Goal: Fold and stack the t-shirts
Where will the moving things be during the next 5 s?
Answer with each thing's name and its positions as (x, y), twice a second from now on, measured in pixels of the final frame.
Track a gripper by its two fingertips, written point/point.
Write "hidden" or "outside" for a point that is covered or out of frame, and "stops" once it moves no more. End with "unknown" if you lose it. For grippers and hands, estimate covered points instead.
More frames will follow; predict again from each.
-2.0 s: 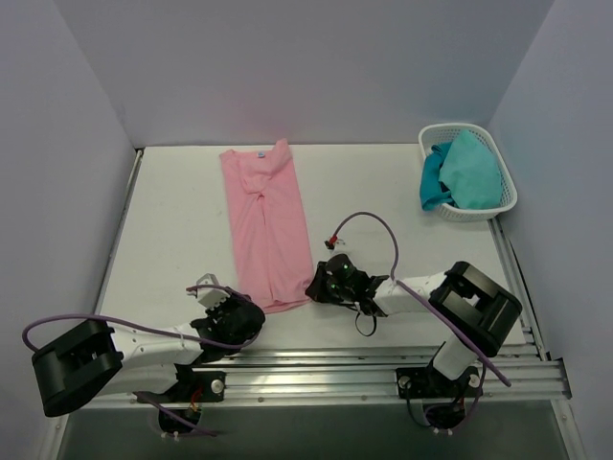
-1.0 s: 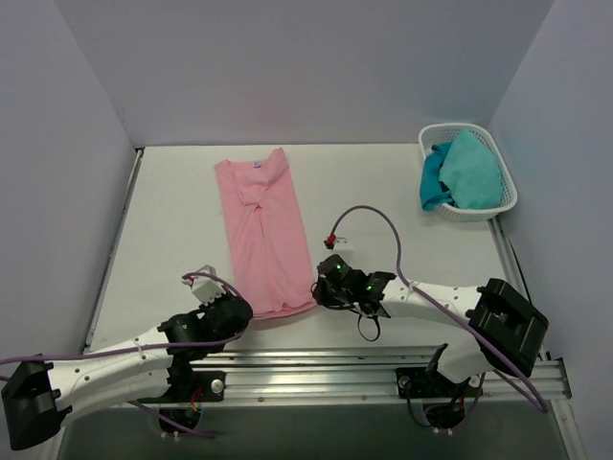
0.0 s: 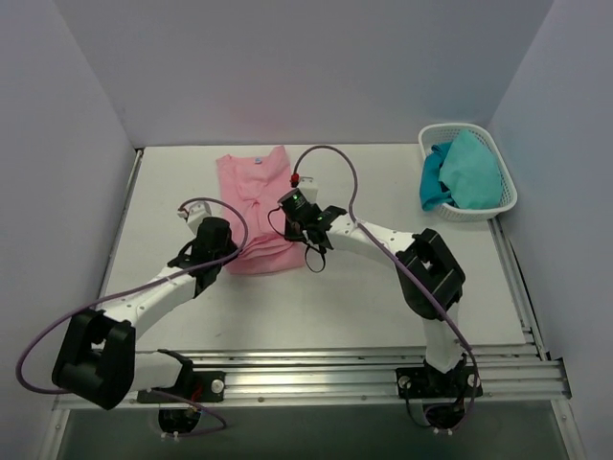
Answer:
pink t-shirt: (260, 213) (260, 201) (258, 192) (255, 188) (255, 188) (255, 188) (255, 188) (259, 194) (265, 202) (270, 210) (270, 220)
robot's left gripper: (234, 245)/(234, 245) (238, 226)/(238, 226) (230, 207)/(239, 201) (216, 173)/(230, 155) (191, 192)/(209, 172) (214, 240)/(234, 221) (212, 247)/(231, 226) (213, 246)/(228, 226) (223, 237)/(223, 237) (243, 252)/(243, 252) (255, 293)/(255, 293)
robot's right gripper: (290, 233)/(290, 233) (297, 215)/(297, 215) (276, 186)/(289, 189) (290, 157)/(315, 167) (306, 180)/(333, 189) (300, 208)/(324, 218) (263, 228)/(286, 235) (265, 228)/(281, 233) (276, 235)/(276, 235) (302, 249)/(302, 249) (314, 275)/(314, 275)

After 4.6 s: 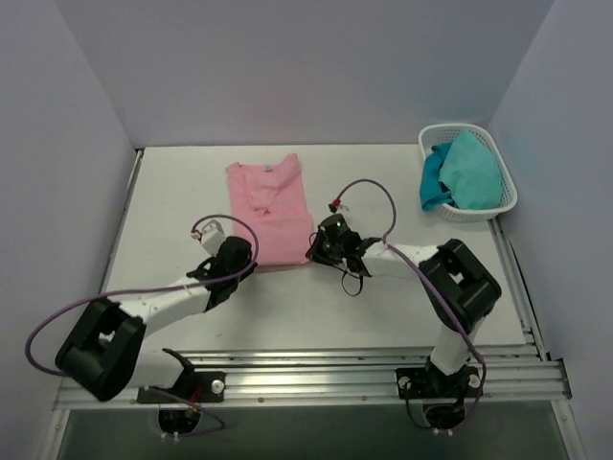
pink t-shirt: (272, 213) (270, 223) (267, 234) (266, 224) (263, 211) stops
robot's left gripper: (249, 260)/(249, 260) (254, 285)/(254, 285) (236, 233)/(236, 233) (234, 220)/(234, 220) (224, 177)/(241, 159) (210, 144)/(230, 128) (222, 205)/(240, 188) (230, 218)/(249, 202) stops
robot's right gripper: (307, 255)/(307, 255) (316, 269)/(316, 269) (298, 222)/(298, 222) (297, 210)/(297, 210) (303, 169)/(327, 180) (293, 134)/(321, 146) (281, 170)/(306, 178) (275, 174)/(297, 181) (269, 167)/(292, 174) (261, 153)/(283, 160) (262, 168)/(283, 175)

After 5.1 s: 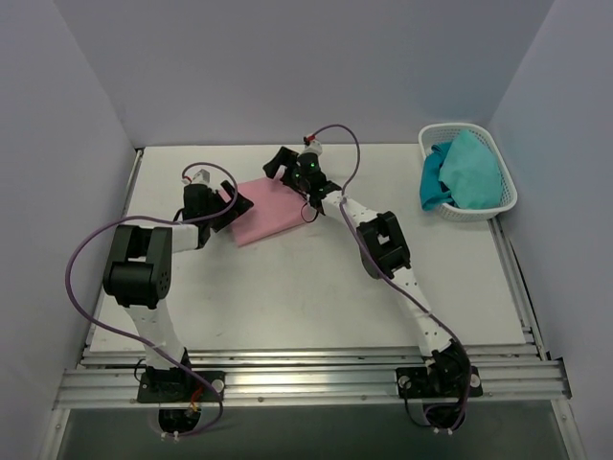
pink t-shirt: (267, 210) (269, 211) (273, 209) (276, 214) (277, 218) (277, 218) (277, 218) (275, 218) stops
robot's left gripper: (234, 217)/(253, 203) (234, 217)/(253, 203) (234, 217)/(253, 204) (235, 215)/(254, 202) (221, 208)/(242, 194) (217, 209)/(238, 195) stops
robot's right gripper: (263, 168)/(283, 176) (271, 172)/(292, 179) (289, 175)/(311, 185) (294, 191)/(316, 203) (297, 197)/(321, 210) (310, 174)/(334, 188) (316, 189)/(339, 203) (306, 200)/(328, 213) (304, 195)/(323, 207) (316, 186)/(335, 198) (303, 184)/(322, 195)

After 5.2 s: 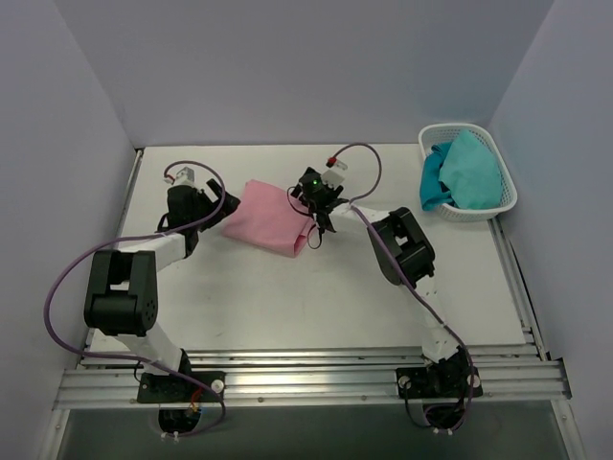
pink t-shirt: (271, 218) (267, 219) (261, 224) (254, 231) (265, 238) (282, 255) (283, 286) (276, 301) stops
robot's left gripper: (218, 214)/(239, 200) (219, 214)/(240, 200) (220, 213)/(240, 199) (221, 214)/(241, 200) (220, 213)/(240, 199) (219, 214)/(240, 200) (219, 213)/(240, 200) (207, 204)/(231, 189) (203, 254)/(231, 238) (223, 311)/(253, 296) (218, 335)/(247, 319)
robot's right gripper: (300, 188)/(316, 197) (307, 199)/(307, 199) (301, 203)/(301, 203) (282, 200)/(282, 200) (304, 218)/(304, 218) (316, 254)/(316, 254) (290, 323)/(291, 323) (275, 329)/(309, 330) (312, 281)/(348, 288) (353, 273)/(386, 283) (387, 267)/(415, 281)

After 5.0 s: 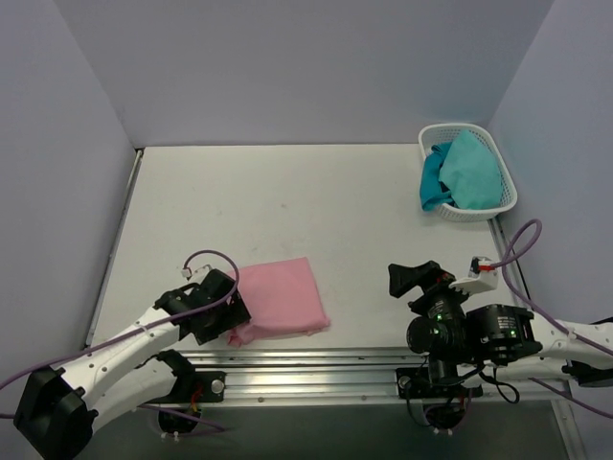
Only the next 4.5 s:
pink t-shirt: (276, 301) (295, 290) (301, 266) (248, 191) (209, 152) (197, 175) (184, 198) (176, 209) (175, 197) (174, 185)
robot's left gripper: (218, 335)/(248, 319) (262, 316)/(264, 314) (278, 242)/(278, 242) (239, 178)/(240, 178) (175, 88)/(175, 88) (169, 232)/(186, 210) (145, 227)/(156, 197) (176, 210)/(177, 207) (182, 198)/(182, 197) (172, 172)/(186, 153)
robot's right gripper: (388, 267)/(416, 281) (406, 266)/(431, 281) (397, 265)/(426, 279) (397, 259)/(426, 273) (394, 255)/(424, 269) (398, 255)/(426, 269) (397, 263)/(424, 275) (389, 263)/(418, 275) (395, 261)/(423, 274) (397, 261)/(425, 274)

